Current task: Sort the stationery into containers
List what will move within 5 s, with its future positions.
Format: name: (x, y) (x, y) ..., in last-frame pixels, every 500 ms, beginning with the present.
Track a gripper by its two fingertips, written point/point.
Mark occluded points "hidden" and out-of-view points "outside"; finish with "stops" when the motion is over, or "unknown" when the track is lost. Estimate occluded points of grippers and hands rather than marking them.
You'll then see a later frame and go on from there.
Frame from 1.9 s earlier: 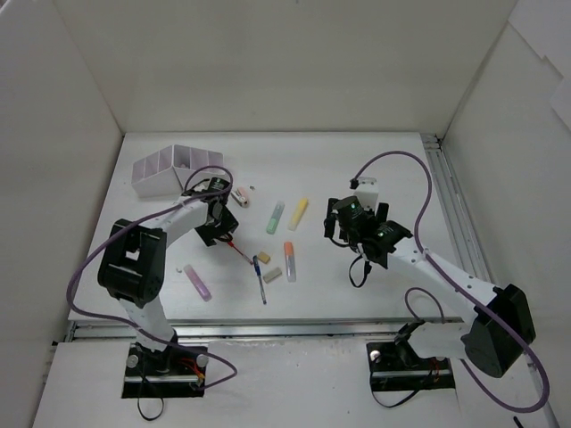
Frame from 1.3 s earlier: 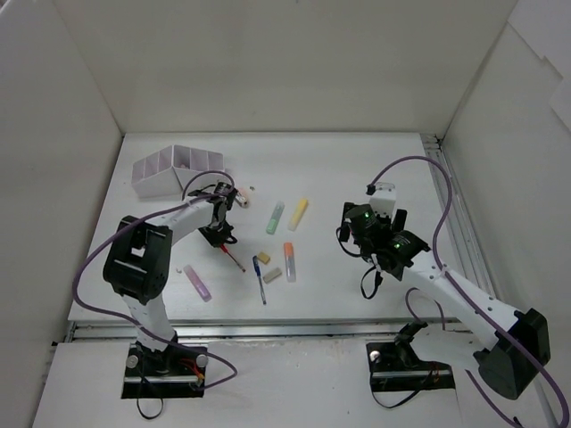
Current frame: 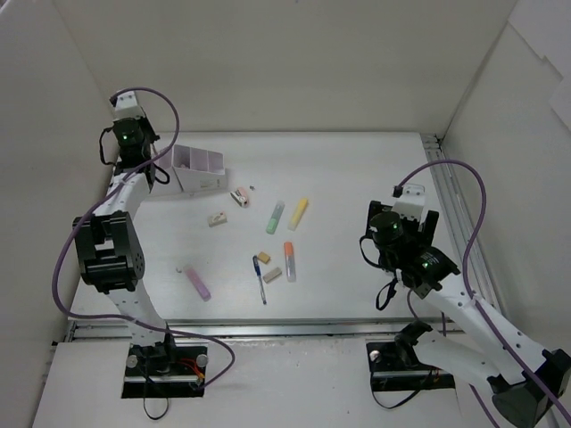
robot's left gripper: (143, 119)/(144, 119) (155, 142)/(160, 141) (134, 143)/(166, 134) (233, 234)/(261, 233) (244, 268)/(261, 267) (252, 264)/(252, 264) (192, 190)/(192, 190) (138, 126)/(139, 126) (150, 141)/(150, 141) (131, 143)/(160, 134) (145, 146)/(175, 136)
robot's right gripper: (381, 220)/(416, 227) (377, 219)/(412, 226) (371, 221)/(405, 227) (362, 238)/(395, 243) (361, 241)/(393, 247) (362, 241)/(395, 247) (365, 238)/(397, 242) (352, 220)/(385, 221) (345, 215)/(377, 215) stops

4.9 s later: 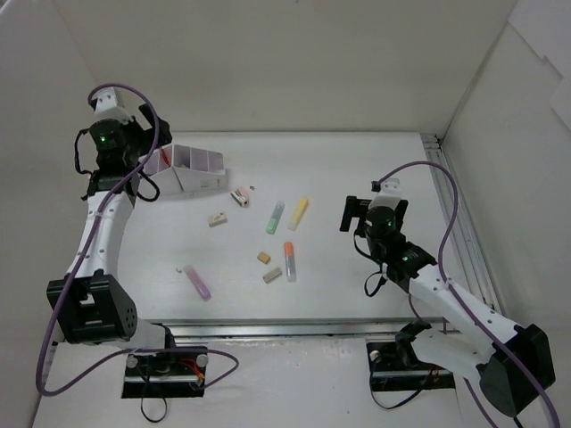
robot's left gripper: (138, 135)/(168, 124) (183, 194)/(213, 189) (207, 211)/(233, 217) (215, 214)/(236, 223) (219, 223)/(223, 225) (211, 206)/(215, 208) (136, 162)/(142, 162) (134, 169)/(139, 168) (134, 172)/(139, 172) (129, 174)/(149, 173) (163, 156)/(193, 155)
robot's right gripper: (347, 211)/(378, 214) (338, 215)/(367, 216) (336, 218)/(365, 219) (340, 216)/(369, 218) (346, 217)/(375, 219) (350, 217)/(379, 219) (352, 218)/(382, 220) (353, 219)/(383, 222) (353, 219)/(383, 222) (354, 218)/(385, 221) (359, 218)/(389, 222)

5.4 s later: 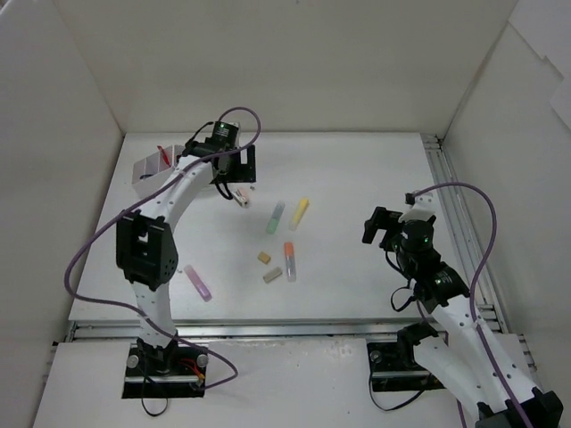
small pink stapler: (240, 197) (240, 197) (240, 197) (203, 175) (126, 163) (134, 170) hidden hidden hidden hidden hidden
robot's left gripper: (220, 182)/(249, 181) (225, 197)/(250, 193) (236, 199)/(245, 198) (232, 189)/(238, 189) (121, 161)/(128, 159) (135, 170)/(142, 169) (136, 173)/(146, 172) (129, 172)/(156, 169) (139, 165)/(170, 158) (172, 210)/(203, 202) (171, 212)/(202, 205)
robot's right gripper: (366, 222)/(397, 227) (368, 223)/(399, 229) (369, 223)/(400, 229) (369, 223)/(400, 228) (369, 226)/(400, 231) (368, 228)/(399, 232) (368, 228)/(400, 232) (367, 228)/(398, 231) (340, 232)/(370, 231) (284, 249)/(313, 244) (291, 260)/(301, 259)

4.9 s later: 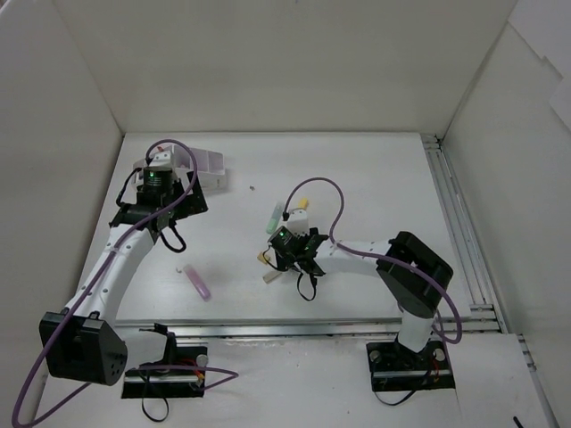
orange highlighter: hidden hidden (287, 245) (291, 242) (252, 196) (215, 174) (183, 155) (175, 151) (172, 152) (178, 160) (178, 162)
robot's left gripper: (171, 211)/(202, 203) (199, 211)/(226, 208) (261, 221)/(281, 226) (294, 224)/(295, 224) (257, 184)/(259, 184) (189, 125)/(192, 125) (181, 140)/(184, 140) (164, 126)/(167, 125) (168, 141)/(171, 140) (166, 143)/(177, 142) (169, 144)/(178, 143)
robot's right gripper: (286, 259)/(307, 256) (300, 264)/(304, 262) (282, 248)/(286, 245) (286, 237)/(290, 234) (281, 231)/(311, 217) (316, 224)/(347, 218) (323, 225)/(354, 221) (317, 225)/(347, 220) (313, 217)/(342, 212) (306, 214)/(335, 209) (300, 213)/(328, 207)

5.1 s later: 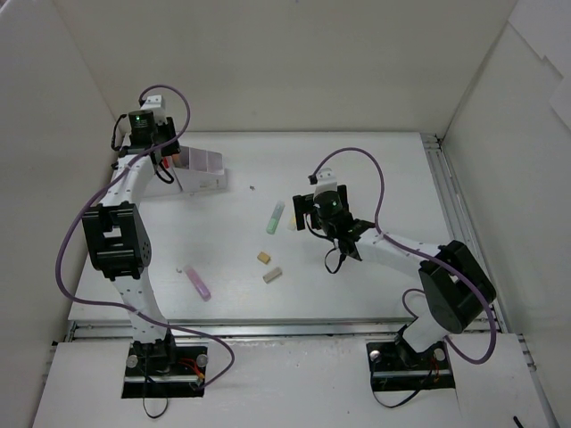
orange highlighter: (178, 162) (180, 164) (182, 164) (178, 155) (183, 137) (194, 152) (203, 163) stops
green highlighter: (276, 218) (276, 218) (276, 218) (276, 218) (276, 218) (276, 218) (276, 218) hidden hidden (284, 220) (288, 237)
green highlighter cap: (272, 226) (272, 226) (272, 226) (272, 226) (272, 226) (272, 226) (272, 226) hidden hidden (291, 229) (295, 249)
robot's left gripper: (170, 145)/(177, 144) (177, 152)/(179, 152) (180, 150)/(183, 149) (175, 138)/(178, 138) (179, 122)/(182, 122) (186, 149)/(201, 147) (171, 147)/(200, 144) (160, 163)/(191, 158) (162, 169)/(193, 165) (232, 194)/(252, 217) (273, 218)/(280, 251)
robot's right gripper: (300, 213)/(328, 207) (300, 213)/(328, 207) (301, 213)/(329, 206) (301, 214)/(329, 206) (299, 214)/(327, 206) (295, 213)/(322, 205) (262, 209)/(290, 203) (275, 219)/(286, 218) (280, 226)/(284, 225) (282, 227)/(286, 225) (285, 254)/(289, 253)

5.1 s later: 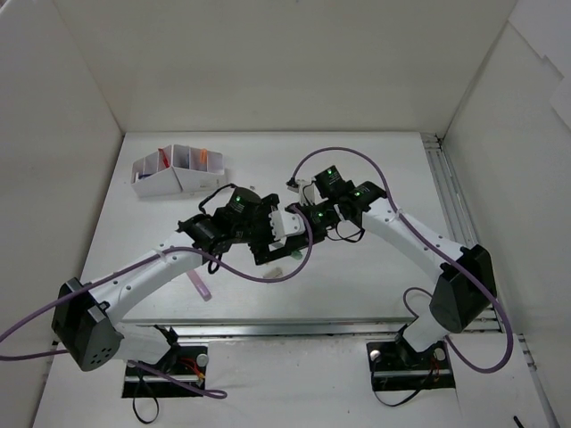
green highlighter: (289, 242) hidden hidden hidden hidden (209, 202) (224, 227) (231, 238) hidden hidden hidden
green highlighter cap: (295, 253) hidden (294, 232) (267, 235) (241, 219) (236, 217) stops
robot's left gripper: (273, 220)/(280, 252) (284, 238)/(285, 247) (271, 218)/(272, 221) (203, 138)/(205, 139) (216, 151)/(218, 152) (214, 185)/(215, 185) (230, 234)/(232, 235) (229, 242)/(239, 244) (224, 255)/(229, 255) (220, 244)/(225, 245) (202, 242)/(207, 241)
robot's right gripper: (285, 253)/(288, 252) (280, 243)/(283, 242) (290, 218)/(313, 217) (330, 200)/(358, 204) (324, 209)/(351, 212) (290, 226)/(317, 220) (286, 226)/(313, 218) (287, 230)/(314, 220) (289, 231)/(315, 219) (276, 229)/(290, 204) (248, 231)/(252, 208)

